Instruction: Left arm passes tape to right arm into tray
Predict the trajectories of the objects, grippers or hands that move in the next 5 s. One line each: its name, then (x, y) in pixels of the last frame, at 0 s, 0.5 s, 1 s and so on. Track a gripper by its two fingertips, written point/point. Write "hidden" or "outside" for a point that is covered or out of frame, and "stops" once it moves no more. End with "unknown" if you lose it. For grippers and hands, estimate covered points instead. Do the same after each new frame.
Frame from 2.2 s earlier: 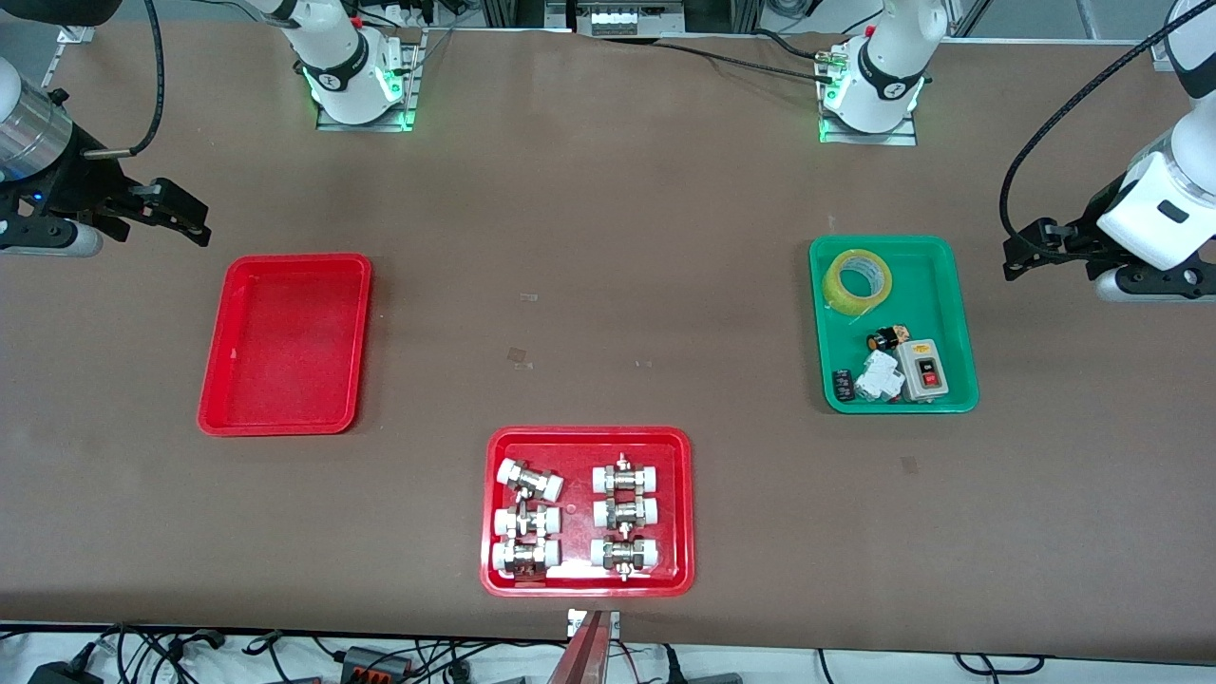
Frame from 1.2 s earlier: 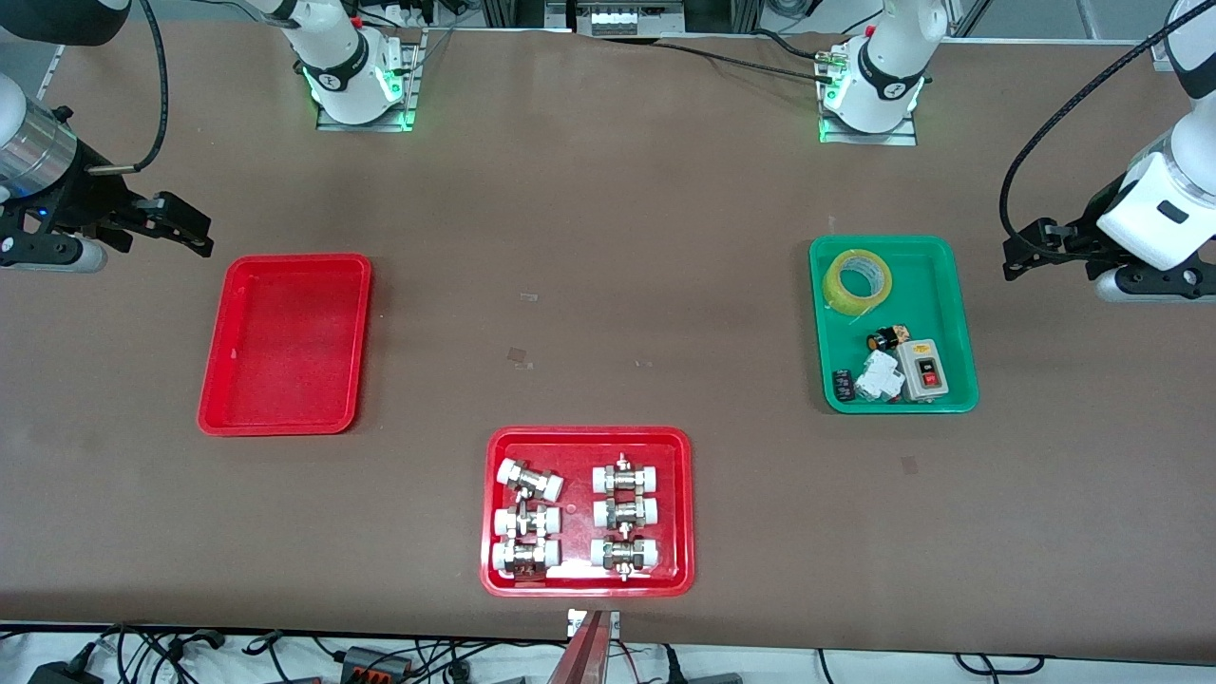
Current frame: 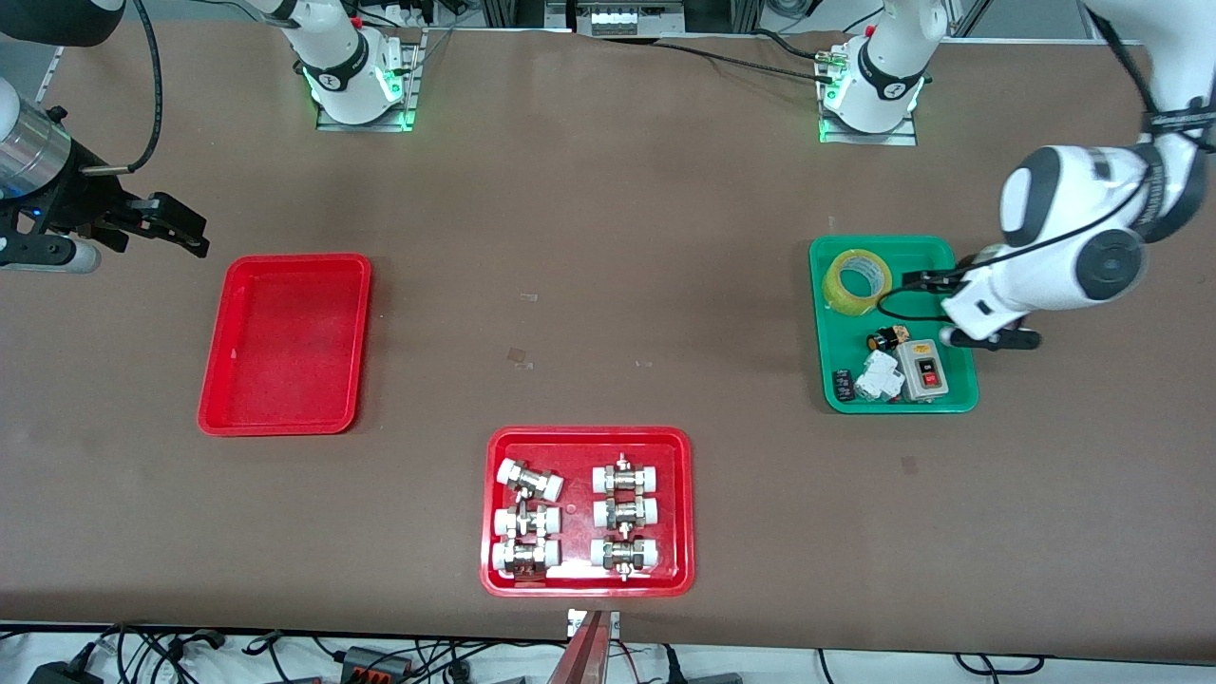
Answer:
yellow tape roll: (857, 281) (857, 281) (857, 281) (858, 278) (861, 270) (864, 262) (757, 273) (651, 292) (573, 319) (522, 339) (497, 354)
robot's left gripper: (909, 286)/(963, 288) (868, 280)/(917, 284) (860, 284)/(907, 288) (869, 283)/(894, 285) (880, 276)/(891, 277) (889, 261)/(902, 263) (801, 266)/(814, 271) (676, 292)/(689, 295) (597, 312)/(609, 311) (538, 328)/(548, 324) (505, 336)/(514, 330)
robot's right gripper: (127, 246)/(201, 251) (127, 245)/(201, 250) (127, 245)/(201, 250) (127, 245)/(201, 250) (127, 245)/(201, 250) (127, 245)/(201, 250) (126, 245)/(201, 250) (132, 241)/(206, 246) (221, 263)/(280, 262) (333, 298)/(368, 283) (392, 331)/(417, 313)

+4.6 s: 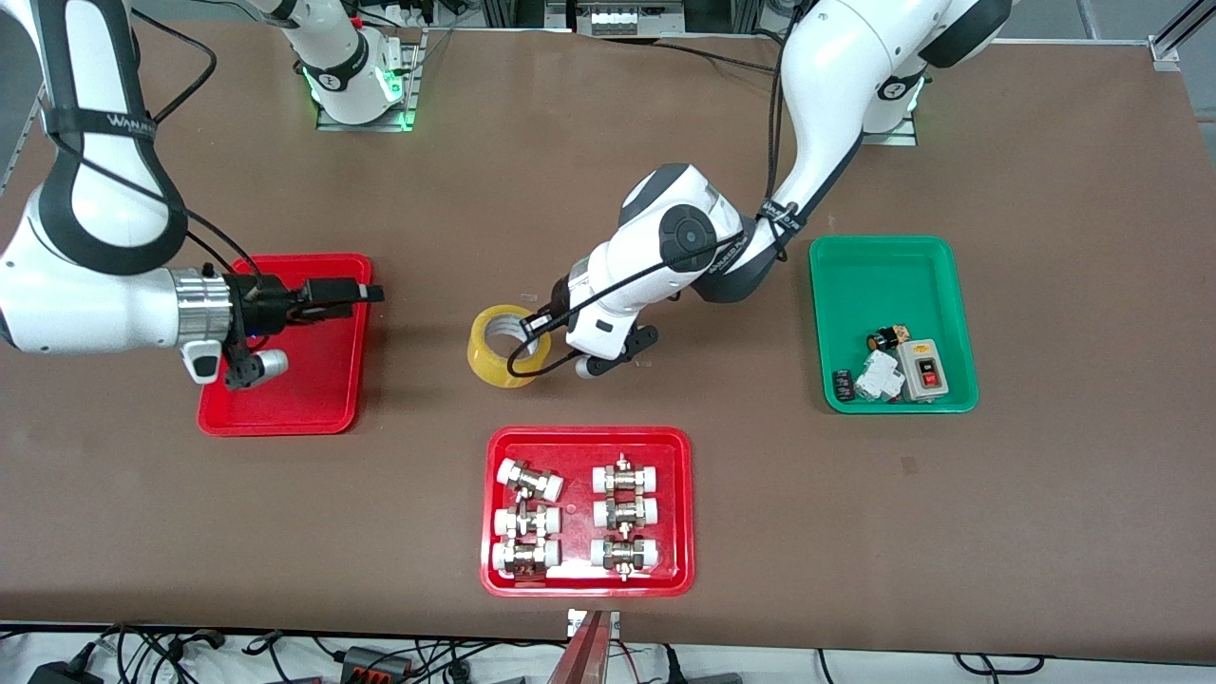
yellow tape roll: (509, 346) (492, 357) (483, 363) (483, 364) (479, 366) (465, 369) (389, 354) (321, 335) (310, 328) stops
robot's left gripper: (526, 331)/(536, 326) (495, 340)/(503, 332) (493, 341)/(501, 333) (494, 342)/(501, 333) (493, 345)/(502, 335) (522, 390)/(552, 367) (647, 370)/(699, 358) (770, 331)/(833, 336) (920, 338)/(990, 344) (920, 334)/(989, 338) (902, 297)/(970, 293)
robot's right gripper: (351, 308)/(380, 293) (413, 341)/(439, 321) (437, 363)/(464, 341) (443, 371)/(465, 353) (446, 373)/(462, 359) (444, 377)/(460, 362) (345, 361)/(358, 347) (283, 341)/(293, 328) (280, 334)/(288, 321) (258, 343)/(278, 318) (214, 371)/(251, 336)

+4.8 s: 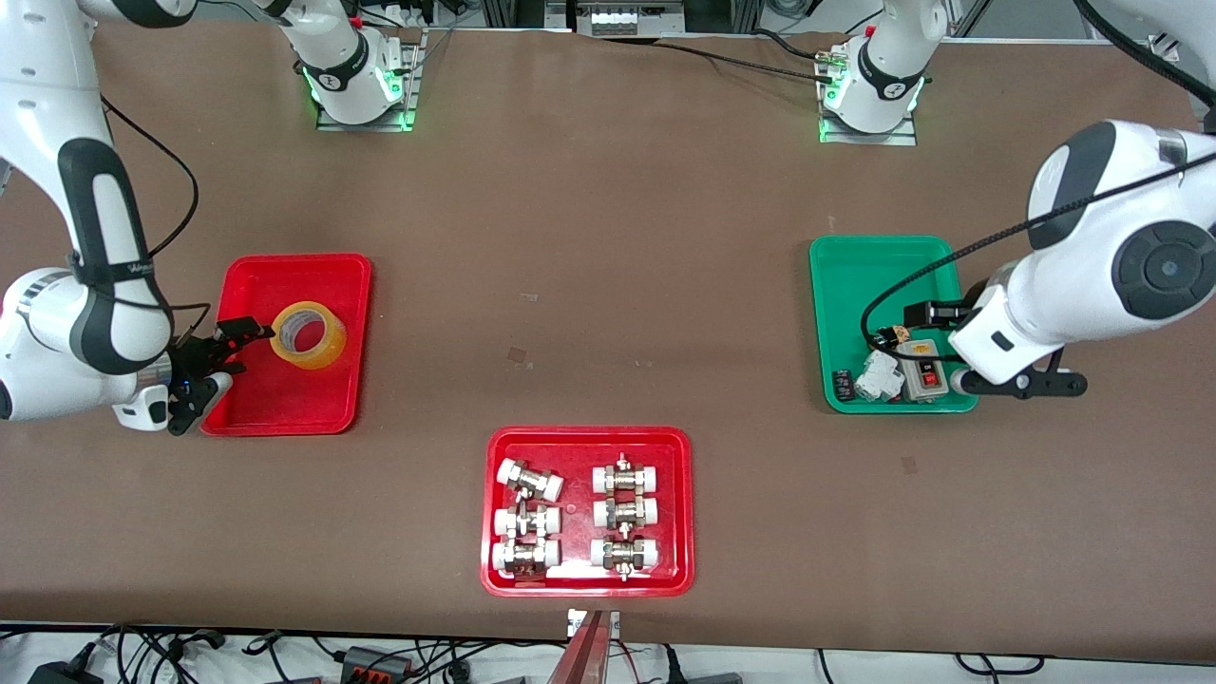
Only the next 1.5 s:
robot's left gripper: (914, 322)/(983, 322) (872, 273)/(943, 269) (920, 292)/(987, 282) (917, 294)/(984, 285)
robot's right gripper: (242, 363)/(269, 331) (172, 359)/(225, 330) (130, 283)/(200, 270) (104, 205)/(180, 201)

